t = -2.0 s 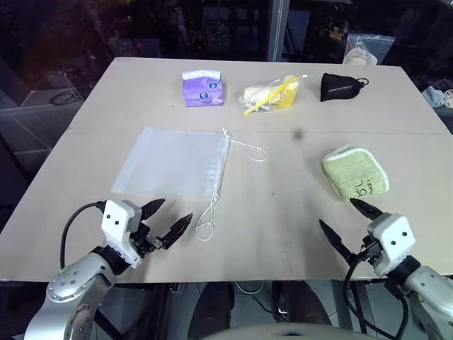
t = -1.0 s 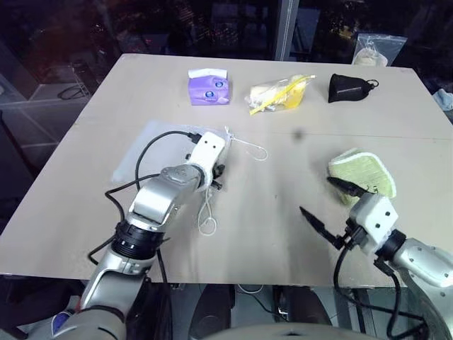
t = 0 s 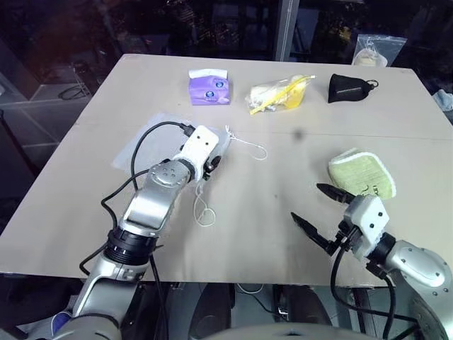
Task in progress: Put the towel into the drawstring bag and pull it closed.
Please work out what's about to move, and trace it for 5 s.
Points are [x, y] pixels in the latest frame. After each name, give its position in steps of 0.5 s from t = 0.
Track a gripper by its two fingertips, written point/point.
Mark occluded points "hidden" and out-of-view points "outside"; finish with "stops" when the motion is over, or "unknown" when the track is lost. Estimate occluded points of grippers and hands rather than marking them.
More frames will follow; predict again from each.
white mesh drawstring bag: [172, 147] [169, 146] [165, 144] [160, 143] [156, 143] [178, 139] [179, 138] [176, 138] [174, 137] [172, 136] [166, 135]
left gripper: [214, 154]/[221, 157] [207, 154]/[214, 158] [201, 156]/[208, 161] [196, 157]/[203, 162] [196, 151]/[203, 154] [209, 155]/[215, 158] [198, 155]/[217, 164] [204, 156]/[219, 165] [202, 155]/[214, 163] [199, 153]/[211, 161] [195, 147]/[204, 153]

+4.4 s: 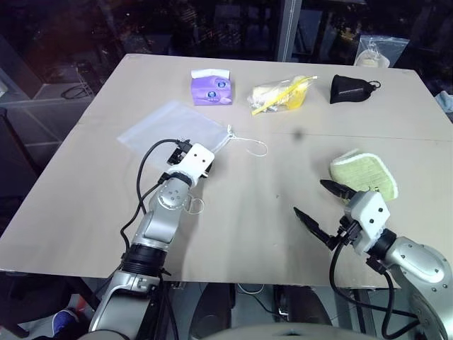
white mesh drawstring bag: [173, 136] [167, 135] [161, 134] [167, 135] [211, 149] [221, 151] [227, 153] [227, 151] [225, 124] [220, 130] [217, 130]
folded green towel: [363, 178] [360, 177] [358, 176] [356, 175] [354, 176] [351, 177] [299, 177] [265, 179] [251, 170] [248, 163] [246, 160]
left gripper: [200, 154]/[212, 162] [196, 149]/[205, 155] [191, 143]/[198, 147] [198, 143]/[202, 145] [235, 149]/[238, 152] [244, 151]/[246, 154] [251, 158]/[253, 161] [252, 158]/[254, 161] [259, 166]/[260, 169] [253, 156]/[254, 158] [251, 150]/[253, 153]
right gripper: [294, 207]/[320, 181] [293, 205]/[319, 180] [292, 204]/[318, 178] [300, 199]/[327, 176] [345, 174]/[367, 165] [344, 175]/[350, 171] [300, 172]/[302, 169] [266, 182]/[268, 179] [255, 174]/[257, 171] [244, 164]/[247, 161] [243, 162]/[246, 159]

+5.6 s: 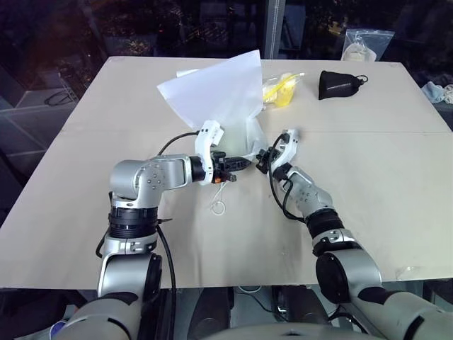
white mesh drawstring bag: [219, 108] [225, 130] [225, 127] [224, 130] [224, 131] [224, 135] [229, 136] [216, 67] [246, 92] [260, 108] [255, 145]
folded green towel: [232, 140] [233, 152] [240, 149] [235, 150] [231, 151] [227, 154] [231, 155] [212, 55] [249, 106] [260, 115] [254, 147]
left gripper: [250, 161]/[252, 163] [239, 138]/[241, 140] [243, 137]/[245, 140] [232, 137]/[234, 140] [217, 148]/[222, 154] [196, 168]/[204, 177] [212, 178]/[215, 180] [123, 16]/[128, 18] [151, 40]/[157, 42] [99, 77]/[104, 83] [166, 93]/[171, 96]
right gripper: [244, 150]/[248, 147] [239, 183]/[257, 168] [264, 163]/[270, 161] [273, 156]/[285, 149] [272, 158]/[277, 153] [278, 160]/[282, 157] [278, 161]/[282, 158] [349, 53]/[353, 48] [367, 30]/[372, 25] [432, 96]/[435, 91] [366, 125]/[371, 120]

